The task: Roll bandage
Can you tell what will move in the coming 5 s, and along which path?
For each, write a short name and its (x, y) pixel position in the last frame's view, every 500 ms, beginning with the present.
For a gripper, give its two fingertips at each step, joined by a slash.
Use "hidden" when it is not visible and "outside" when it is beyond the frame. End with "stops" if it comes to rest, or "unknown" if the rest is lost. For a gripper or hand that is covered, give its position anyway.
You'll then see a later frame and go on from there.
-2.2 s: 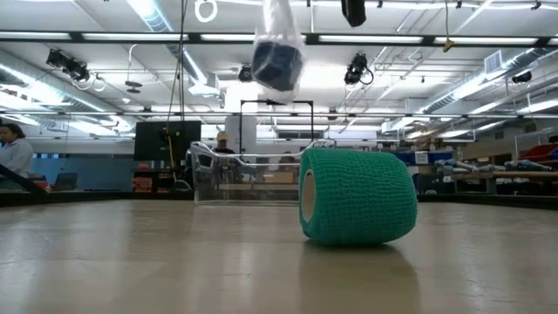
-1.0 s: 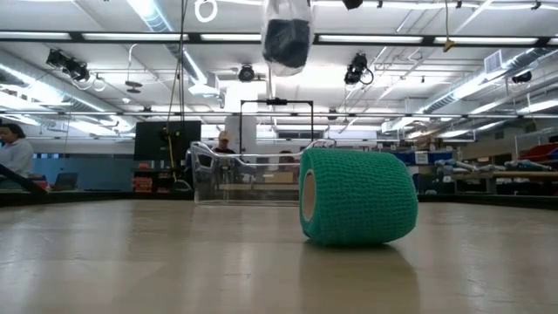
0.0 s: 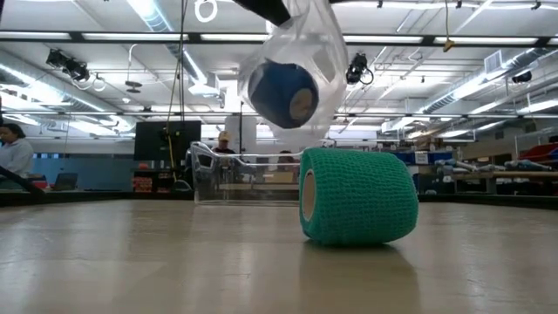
blue bandage roll: (283, 94) (330, 105) (350, 121) (346, 121) (368, 94) (406, 60) (359, 84) (333, 100) (315, 134) (298, 139) (284, 135)
clear plastic zip bag: (296, 63) (324, 70) (341, 79) (342, 77) (368, 49) (407, 17) (359, 52) (328, 64) (310, 90) (294, 96) (289, 94)
robot's left gripper: (290, 28)/(289, 27) (314, 30)/(313, 30) (332, 46)/(332, 45) (335, 40)/(335, 40) (338, 16)/(341, 9) outside outside outside (261, 7)/outside (263, 27)/(269, 17) (266, 33)/(268, 31)
robot's right gripper: outside (358, 36)/(350, 38) (374, 40)/(371, 41) (371, 69)/(366, 71) (387, 50)/(387, 50) (412, 20)/(412, 20) (396, 37)/(396, 37) (364, 45)/(364, 45) (343, 73)/(343, 73) (331, 75)/(331, 75) (329, 66)/(329, 67)

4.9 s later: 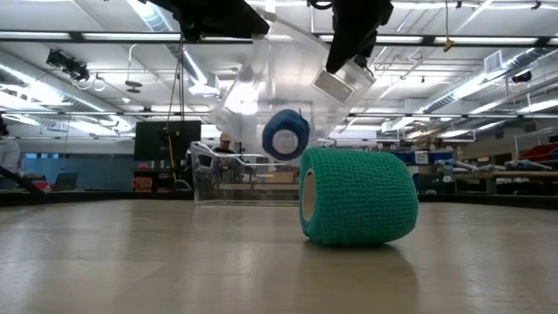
blue bandage roll: (285, 135) (280, 135) (280, 135) (283, 133) (282, 137) (274, 140) (289, 152) (286, 173) (277, 189) stops
clear plastic zip bag: (289, 94) (286, 92) (287, 92) (289, 92) (284, 94) (278, 97) (284, 109) (281, 128) (276, 142) (274, 141) (271, 139)
robot's left gripper: (265, 35)/(269, 31) (267, 35)/(267, 35) (267, 35)/(268, 35) (268, 33)/(268, 33) (267, 35)/(267, 35) (263, 36)/(263, 36) (256, 48)/(256, 48) (247, 79)/(247, 79) (248, 78)/(248, 78) (250, 76)/(250, 76) (251, 72)/(252, 72)
robot's right gripper: (331, 68)/(331, 68) (320, 31)/(319, 38) (276, 9)/(276, 14) (264, 20)/(265, 21) (279, 34)/(279, 35) (333, 73)/(333, 73) (360, 81)/(360, 82) (367, 81)/(363, 85) (333, 75)/(327, 78) (310, 90)/(306, 90) (291, 92)/(283, 89)

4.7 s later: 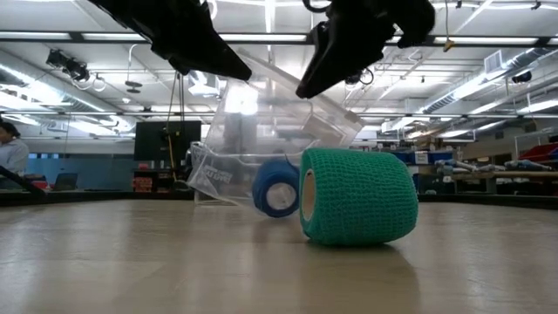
blue bandage roll: (278, 188) (276, 189) (277, 189) (279, 189) (281, 190) (285, 189) (292, 184) (299, 180) stops
clear plastic zip bag: (274, 140) (269, 138) (269, 136) (271, 136) (273, 136) (275, 136) (279, 135) (284, 134) (287, 134) stops
robot's left gripper: (250, 75)/(250, 75) (254, 70)/(254, 66) (270, 39)/(273, 27) (290, 56)/(297, 45) (280, 77)/(288, 70) (291, 57)/(297, 47) (283, 74)/(290, 64) (286, 75)/(293, 66) (271, 91)/(277, 85) (274, 85)/(274, 85) (269, 90)/(269, 90)
robot's right gripper: (307, 94)/(301, 94) (288, 92)/(280, 91) (289, 98)/(289, 98) (289, 99)/(289, 99) (287, 92)/(287, 92) (291, 100)/(291, 100) (288, 97)/(288, 97) (286, 88)/(286, 88) (289, 81)/(289, 81) (286, 76)/(285, 75) (302, 75)/(298, 74)

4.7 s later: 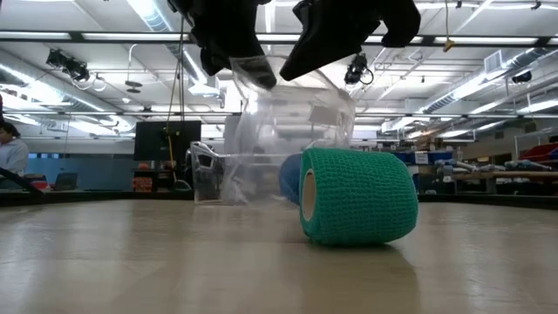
blue bandage roll: (304, 181) (301, 184) (298, 187) (297, 188) (294, 188) (299, 188) (305, 190) (301, 158) (301, 166) (319, 187) (334, 188)
clear plastic zip bag: (289, 136) (287, 137) (286, 139) (286, 140) (284, 138) (284, 139) (287, 144) (286, 124) (289, 130) (304, 148) (318, 153)
robot's left gripper: (273, 87)/(274, 87) (272, 80)/(272, 80) (279, 71)/(279, 71) (284, 60)/(284, 60) (293, 66)/(296, 56) (274, 92)/(277, 86) (279, 100)/(280, 100) (286, 74)/(286, 74) (277, 74)/(277, 74) (289, 98)/(289, 98) (298, 103)/(298, 103)
robot's right gripper: (287, 75)/(285, 74) (301, 77)/(298, 75) (285, 76)/(282, 75) (302, 99)/(298, 98) (296, 95)/(296, 95) (285, 84)/(285, 84) (283, 82)/(282, 81) (301, 99)/(297, 97) (302, 103)/(298, 102) (347, 114)/(339, 115) (358, 113)/(350, 115)

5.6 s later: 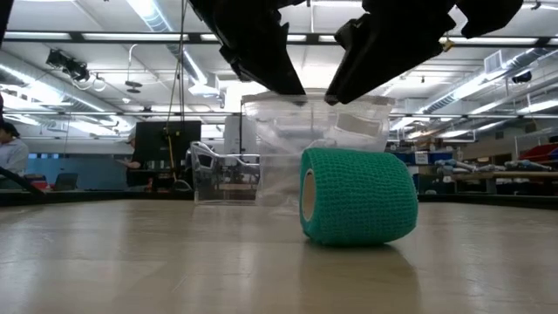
green bandage roll: (358, 196) (358, 196) (358, 196) (358, 196) (355, 195) (352, 152) (349, 81) (347, 30) (350, 64) (346, 77) (340, 75)
blue bandage roll: (336, 188) (336, 188) (336, 188) (336, 188) (336, 188) (336, 187) (336, 187) (332, 185) (308, 176) (297, 168) (326, 169)
clear plastic zip bag: (319, 153) (320, 150) (319, 149) (317, 149) (316, 149) (319, 148) (322, 147) (321, 146) (301, 142) (293, 138) (319, 134)
robot's left gripper: (304, 104)/(304, 104) (307, 102)/(307, 102) (308, 100)/(308, 100) (307, 101)/(307, 101) (306, 101)/(306, 101) (307, 101)/(307, 101) (316, 101)/(316, 100) (317, 102)/(318, 102) (322, 97)/(322, 96) (326, 71)/(326, 71) (327, 66)/(328, 65)
robot's right gripper: (342, 100)/(331, 101) (371, 76)/(345, 85) (395, 76)/(357, 94) (384, 141)/(350, 139) (381, 205)/(343, 181) (379, 214)/(362, 201) (380, 96)/(371, 95) (357, 40)/(354, 41) (369, 99)/(363, 95) (370, 102)/(363, 100) (355, 84)/(355, 91)

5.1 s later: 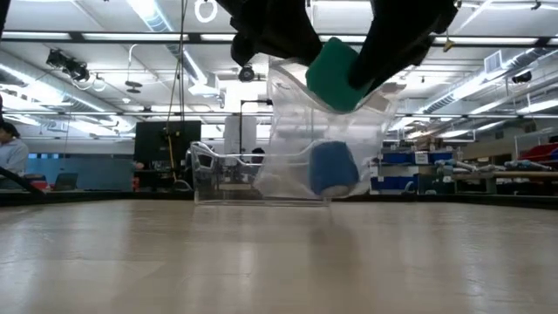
green bandage roll: (339, 75) (337, 93) (331, 83) (329, 77) (343, 94) (357, 92) (359, 80) (363, 62) (368, 41) (351, 70) (344, 106)
blue bandage roll: (333, 169) (306, 157) (305, 143) (307, 134) (326, 147) (345, 151) (340, 133) (343, 109) (352, 79) (326, 113) (311, 149)
clear plastic zip bag: (325, 133) (309, 126) (310, 117) (315, 109) (336, 107) (353, 100) (346, 83) (348, 61) (355, 35) (333, 60) (323, 96)
robot's left gripper: (327, 65)/(327, 65) (328, 61)/(329, 61) (332, 58)/(332, 57) (341, 40)/(342, 39) (334, 41)/(335, 40) (336, 36)/(337, 35) (333, 34)/(334, 33) (327, 13)/(328, 12) (314, 1)/outside (310, 7)/(310, 5) (313, 44)/(314, 44)
robot's right gripper: (353, 88)/(355, 95) (346, 103)/(353, 109) (335, 56)/(340, 63) (350, 55)/(350, 64) outside/(371, 23) (389, 23)/(369, 28) (383, 49)/(383, 50) (361, 10)/(361, 10) outside outside (372, 9)/(367, 13)

